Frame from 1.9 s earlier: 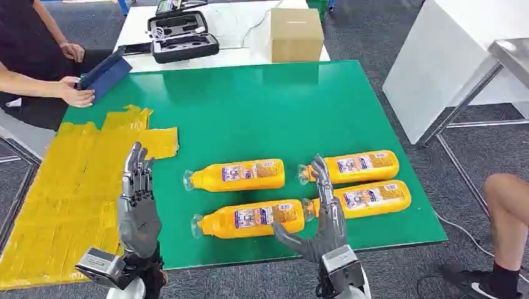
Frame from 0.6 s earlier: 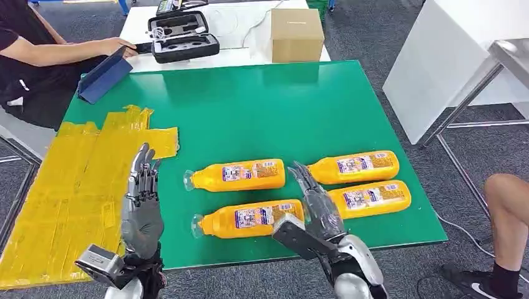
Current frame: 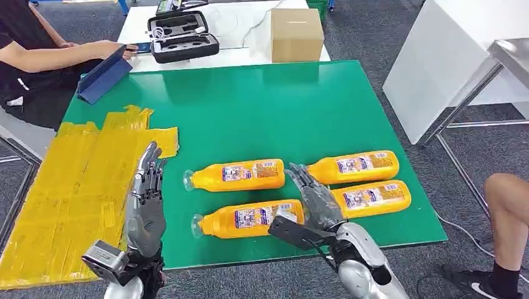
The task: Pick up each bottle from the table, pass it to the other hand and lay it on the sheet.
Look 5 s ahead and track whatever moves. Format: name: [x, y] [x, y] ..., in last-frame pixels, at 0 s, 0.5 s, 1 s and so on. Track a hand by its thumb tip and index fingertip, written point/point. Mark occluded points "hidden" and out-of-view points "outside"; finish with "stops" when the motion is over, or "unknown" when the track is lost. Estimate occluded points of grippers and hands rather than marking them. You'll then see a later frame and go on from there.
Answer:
orange detergent bottle: [250, 219] [250, 219] [250, 219] [250, 219] [250, 218] [250, 217] [239, 212] [230, 201] [223, 190] [207, 183] [180, 199]
left robot hand: [132, 196]/[154, 142] [133, 195]/[155, 141] [136, 192]/[157, 139] [140, 188]/[161, 136] [141, 185]/[164, 134] [143, 183]/[165, 132] [117, 190]/[145, 154] [125, 196]/[137, 168] [157, 208]/[148, 178] [176, 214]/[157, 180] [179, 215]/[166, 166]
right robot hand: [274, 219]/[284, 170] [269, 218]/[277, 174] [265, 221]/[267, 182] [264, 226]/[259, 192] [267, 229]/[259, 197] [269, 231]/[260, 201] [257, 231]/[254, 196] [255, 226]/[248, 186] [249, 218]/[242, 174] [237, 211]/[230, 167] [216, 225]/[205, 181]
human hand on the left: [129, 50]/[138, 47] [127, 47]/[136, 44] [125, 43]/[133, 39] [124, 38]/[130, 35] [122, 37]/[134, 39] [121, 34]/[138, 41] [121, 35]/[137, 42] stops

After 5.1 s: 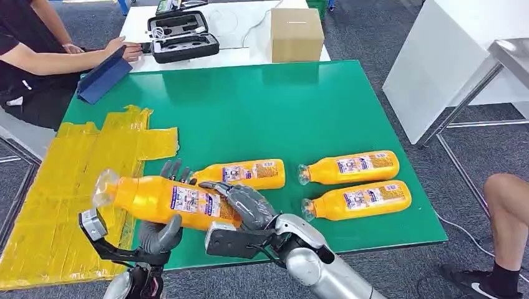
orange detergent bottle: [174, 203] [166, 207] [158, 208] [153, 194] [145, 149] [123, 148] [113, 161] [109, 172] [114, 175] [118, 180] [120, 181]
left robot hand: [179, 216]/[169, 162] [180, 218]/[167, 176] [181, 217]/[165, 184] [182, 200]/[162, 171] [142, 167]/[132, 132] [129, 163]/[128, 130] [124, 177]/[126, 145] [121, 190]/[123, 156] [126, 196]/[133, 156] [148, 181]/[160, 145] [172, 133]/[169, 106]
right robot hand: [212, 229]/[199, 185] [205, 233]/[186, 186] [202, 235]/[180, 184] [211, 231]/[201, 174] [246, 174]/[254, 118] [258, 139]/[260, 94] [255, 135]/[257, 94] [254, 159]/[249, 107] [253, 173]/[242, 124] [255, 179]/[246, 132] [261, 182]/[253, 138]

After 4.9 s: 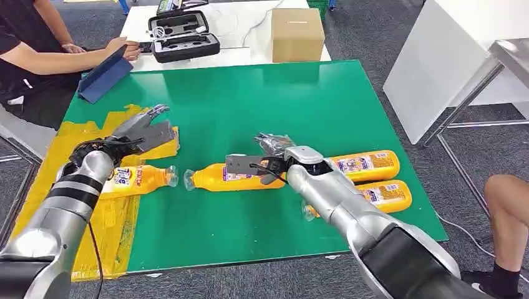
orange detergent bottle: [236, 175] [236, 175] [236, 175] [236, 175] [237, 178] [236, 185] [232, 149] [236, 107] [237, 104] [220, 116] [180, 151]
left robot hand: [172, 134]/[169, 108] [174, 129]/[169, 98] [176, 123]/[174, 91] [178, 125]/[177, 92] [179, 127]/[180, 93] [181, 128]/[184, 93] [147, 130]/[151, 97] [113, 140]/[108, 107] [134, 155]/[118, 116] [156, 167]/[139, 120] [166, 175]/[148, 121]
right robot hand: [261, 182]/[254, 138] [260, 183]/[252, 140] [256, 190]/[247, 147] [260, 197]/[252, 155] [264, 202]/[255, 161] [266, 204]/[260, 168] [258, 174]/[259, 140] [263, 139]/[270, 105] [268, 141]/[272, 99] [253, 151]/[256, 109] [217, 182]/[218, 140]

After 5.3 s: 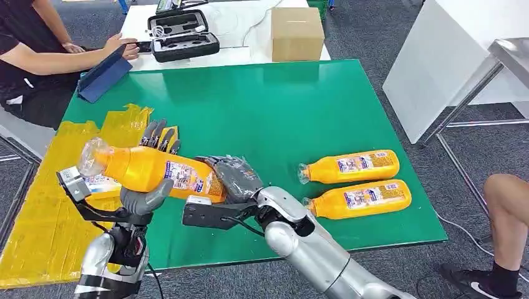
orange detergent bottle: [156, 172] [152, 173] [155, 170] [142, 175] [121, 196] [126, 214] [129, 211] stops
left robot hand: [171, 180]/[154, 122] [168, 179]/[152, 145] [180, 177]/[153, 143] [173, 188]/[147, 152] [152, 214]/[141, 175] [155, 231]/[149, 193] [156, 228]/[149, 185] [153, 216]/[144, 171] [145, 192]/[131, 149] [137, 188]/[124, 145] [134, 184]/[121, 139]
right robot hand: [195, 200]/[195, 159] [190, 202]/[191, 161] [206, 200]/[209, 154] [233, 196]/[240, 147] [266, 195]/[276, 146] [284, 203]/[292, 157] [304, 217]/[314, 172] [323, 226]/[337, 182] [341, 230]/[361, 185] [363, 220]/[385, 184] [372, 202]/[396, 171]

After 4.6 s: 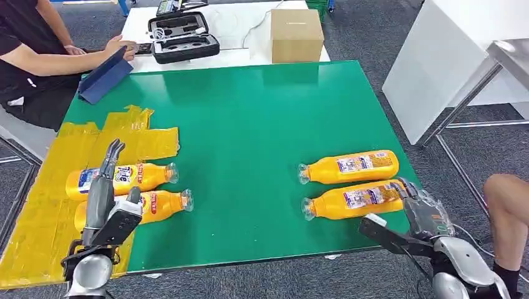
orange detergent bottle: [359, 201] [359, 201] [356, 200] [352, 195] [354, 202] [364, 208] [364, 210] [342, 189] [309, 146] [259, 132] [221, 150]
orange detergent bottle: [350, 168] [350, 168] [350, 168] [331, 155] stops
left robot hand: [136, 188]/[123, 144] [133, 183]/[121, 138] [134, 176]/[124, 132] [137, 172]/[128, 128] [134, 170]/[125, 128] [133, 170]/[123, 129] [133, 166]/[123, 124] [139, 177]/[145, 140] [156, 196]/[161, 154] [185, 194]/[172, 143] [199, 190]/[178, 137]
right robot hand: [368, 218]/[389, 183] [373, 198]/[398, 168] [349, 198]/[369, 168] [329, 206]/[339, 177] [347, 219]/[354, 181] [361, 225]/[369, 188] [362, 225]/[371, 192] [347, 207]/[355, 177] [322, 171]/[323, 134] [279, 160]/[276, 119] [245, 177]/[240, 135]

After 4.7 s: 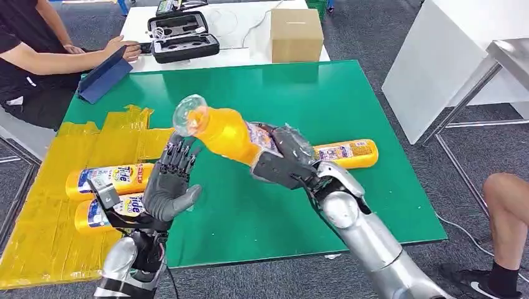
orange detergent bottle: [236, 138] [210, 157] [185, 177] [175, 176] [168, 163] [118, 140] [113, 136] [115, 149] [132, 144] [134, 145] [129, 141]
left robot hand: [199, 187]/[177, 134] [200, 192]/[178, 139] [200, 198]/[180, 144] [199, 192]/[173, 151] [195, 175]/[160, 146] [147, 156]/[133, 119] [139, 157]/[140, 118] [141, 165]/[141, 131] [149, 160]/[141, 114] [154, 140]/[138, 103] [138, 126]/[130, 95]
right robot hand: [259, 165]/[255, 124] [236, 185]/[230, 142] [213, 205]/[206, 160] [212, 208]/[209, 160] [220, 203]/[219, 149] [235, 184]/[233, 137] [236, 183]/[231, 139] [232, 189]/[225, 143] [230, 194]/[221, 149] [248, 195]/[245, 149] [278, 196]/[286, 148]
human hand on the left: [123, 36]/[139, 43] [123, 36]/[139, 43] [123, 36]/[140, 43] [125, 34]/[142, 41] [128, 30]/[147, 36] [127, 32]/[145, 38] [121, 30]/[138, 37] [113, 33]/[130, 40] [60, 58]/[69, 67] [83, 105]/[89, 113] [100, 129]/[106, 135]

